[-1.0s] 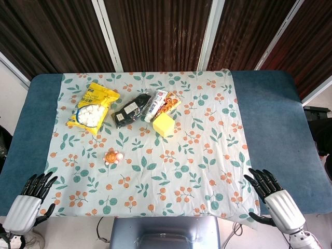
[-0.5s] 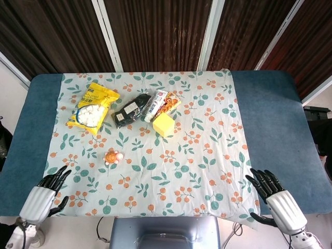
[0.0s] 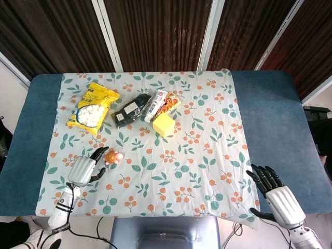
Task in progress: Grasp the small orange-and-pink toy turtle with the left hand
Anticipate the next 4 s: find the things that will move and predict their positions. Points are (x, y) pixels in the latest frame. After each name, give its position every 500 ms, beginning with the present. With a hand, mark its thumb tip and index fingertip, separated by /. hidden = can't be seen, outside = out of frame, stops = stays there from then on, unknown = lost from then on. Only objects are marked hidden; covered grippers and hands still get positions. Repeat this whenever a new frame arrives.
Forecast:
left robot hand: (104, 168)/(108, 148) (110, 164)/(115, 151) (110, 162)/(113, 151) (109, 161)/(111, 151) (110, 162)/(114, 150) (110, 163)/(115, 150) (110, 164)/(116, 150) (109, 163)/(112, 152) (109, 163)/(112, 153)

